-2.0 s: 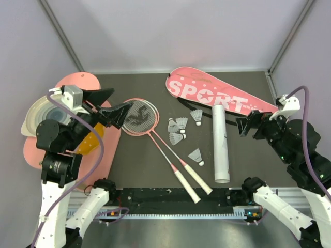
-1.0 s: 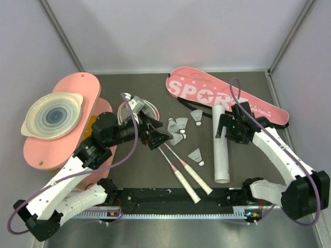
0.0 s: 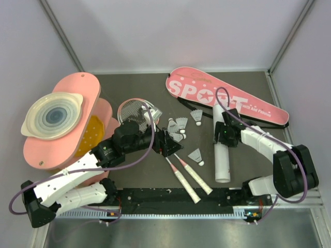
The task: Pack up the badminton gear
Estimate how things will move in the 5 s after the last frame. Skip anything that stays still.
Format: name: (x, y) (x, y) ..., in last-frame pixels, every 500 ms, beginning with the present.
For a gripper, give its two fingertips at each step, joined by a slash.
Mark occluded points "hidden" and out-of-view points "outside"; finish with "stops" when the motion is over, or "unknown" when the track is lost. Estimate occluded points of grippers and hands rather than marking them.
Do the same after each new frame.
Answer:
white shuttlecock tube: (221, 143) (216, 130) (209, 123) (203, 122) (201, 124) (200, 127) (199, 127) (198, 128) (190, 123) (181, 111) (177, 109)
clear round tube lid: (223, 180) (219, 173) (210, 171) (199, 171) (194, 170) (191, 170) (187, 173) (195, 176) (204, 165) (207, 142) (207, 135)
robot's left gripper: (173, 138)/(183, 146) (174, 138)/(184, 146) (171, 133)/(184, 138) (178, 119)/(191, 121) (184, 114)/(197, 112) (188, 115)/(203, 111) (194, 119)/(207, 117) (190, 116)/(204, 115) (181, 112)/(188, 106) (172, 105)/(175, 96) (168, 108)/(170, 99)
robot's right gripper: (214, 143)/(225, 145) (210, 131)/(221, 132) (202, 128)/(209, 127) (197, 124)/(200, 124) (197, 120)/(196, 127) (197, 120)/(197, 128) (194, 125)/(197, 130) (191, 128)/(197, 129) (192, 137)/(202, 134) (190, 145)/(203, 140) (197, 137)/(212, 134)

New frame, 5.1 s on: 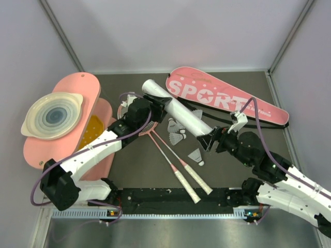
white shuttlecock tube: (177, 109) (182, 121) (183, 130) (176, 136) (169, 141) (169, 141) (158, 147) stops
clear round tube lid: (206, 134) (211, 123) (212, 117) (208, 119) (203, 122) (201, 119) (185, 118) (181, 116) (181, 116) (182, 117) (184, 116)
robot's left gripper: (168, 108)/(170, 99) (165, 120)/(172, 107) (159, 133)/(169, 139) (180, 117)/(190, 135) (184, 119)/(192, 137) (177, 130)/(183, 143) (163, 137)/(171, 147) stops
robot's right gripper: (197, 137)/(211, 134) (201, 126)/(212, 124) (196, 117)/(206, 115) (193, 119)/(202, 118) (191, 121)/(200, 120) (189, 122)/(197, 121) (195, 123)/(207, 118) (183, 125)/(189, 120) (182, 121)/(190, 114) (176, 121)/(178, 119) (178, 120)/(178, 120)

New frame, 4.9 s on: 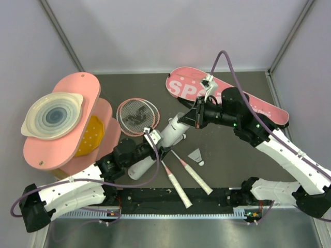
clear round tube lid: (183, 118) (191, 107) hidden (226, 154) stops
white shuttlecock: (196, 157) (196, 157) (196, 157) (196, 157) (196, 157) (196, 157) (197, 160) (196, 138) (196, 116) (185, 122) (180, 126)
robot's left gripper: (164, 135)/(172, 146) (163, 133)/(172, 144) (157, 133)/(166, 143) (158, 133)/(167, 144) (160, 133)/(168, 145) (157, 132)/(166, 145) (157, 133)/(165, 146) (159, 134)/(167, 146) (161, 136)/(168, 148) stops
robot's right gripper: (178, 120)/(178, 120) (193, 107)/(193, 107) (214, 139)/(214, 139) (219, 148)/(226, 150) (193, 137)/(210, 141) (193, 148)/(203, 151) (198, 151)/(199, 151) (209, 121)/(209, 121) (204, 104)/(204, 104) (190, 117)/(190, 117) (183, 124)/(190, 124)

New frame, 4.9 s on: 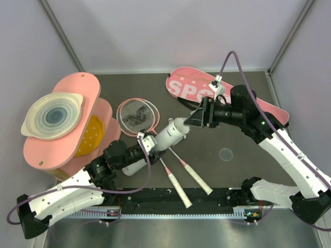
robot's left gripper: (161, 136)/(168, 149) (161, 137)/(168, 150) (162, 135)/(169, 148) (160, 129)/(168, 143) (158, 132)/(166, 145) stops
robot's right gripper: (184, 123)/(191, 122) (171, 133)/(181, 131) (208, 106)/(222, 106) (198, 112)/(212, 121) (196, 107)/(207, 116) (201, 112)/(202, 114) (204, 115)/(204, 115) (204, 133)/(206, 134) (187, 103)/(200, 106) (189, 106)/(199, 107) (194, 111)/(196, 110)

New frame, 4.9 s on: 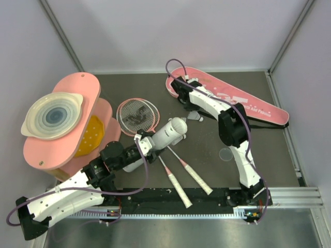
white shuttlecock tube: (155, 145) (155, 145) (156, 146) (156, 146) (156, 146) (156, 146) (156, 146) (155, 145) (145, 138) (142, 137) (141, 136)
white shuttlecock: (195, 116) (197, 114) (201, 108) (192, 119) (185, 125) (181, 126) hidden hidden hidden hidden hidden
robot's left gripper: (159, 134)/(166, 147) (159, 134)/(166, 148) (160, 135)/(167, 148) (161, 136)/(168, 149) (161, 136)/(168, 149) (161, 136)/(168, 149) (161, 136)/(168, 149) (159, 134)/(167, 147) (145, 126)/(156, 137) (139, 124)/(151, 134) (139, 124)/(151, 135)
robot's right gripper: (193, 110)/(197, 110) (200, 109)/(200, 109) (207, 102)/(207, 102) (198, 110)/(198, 110) (189, 117)/(190, 117) (178, 130)/(184, 128) (174, 129)/(185, 125) (199, 106)/(216, 108) (175, 138)/(190, 136) (170, 136)/(182, 133) (178, 134)/(180, 133)

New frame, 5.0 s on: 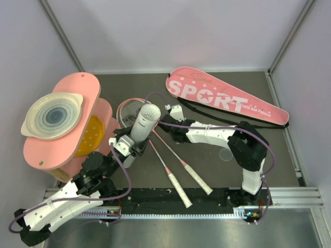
white shuttlecock tube: (141, 136) (144, 137) (148, 140) (151, 142) (154, 144) (153, 144) (153, 145) (153, 144) (151, 143) stops
white shuttlecock: (177, 138) (200, 125) (202, 119) (190, 118) (180, 121) (177, 125) hidden hidden hidden hidden hidden
robot's left gripper: (139, 124)/(151, 135) (141, 125)/(153, 135) (150, 129)/(160, 141) (155, 132)/(164, 145) (156, 133)/(164, 146) (156, 133)/(164, 146) (156, 134)/(163, 147) (154, 132)/(162, 145) (151, 131)/(160, 143) stops
robot's right gripper: (179, 134)/(180, 134) (198, 131)/(198, 131) (205, 106)/(205, 106) (189, 112)/(189, 112) (181, 117)/(182, 117) (172, 127)/(178, 124) (166, 130)/(174, 126) (200, 106)/(214, 106) (188, 113)/(201, 120) (183, 111)/(193, 119) (184, 116)/(191, 122)

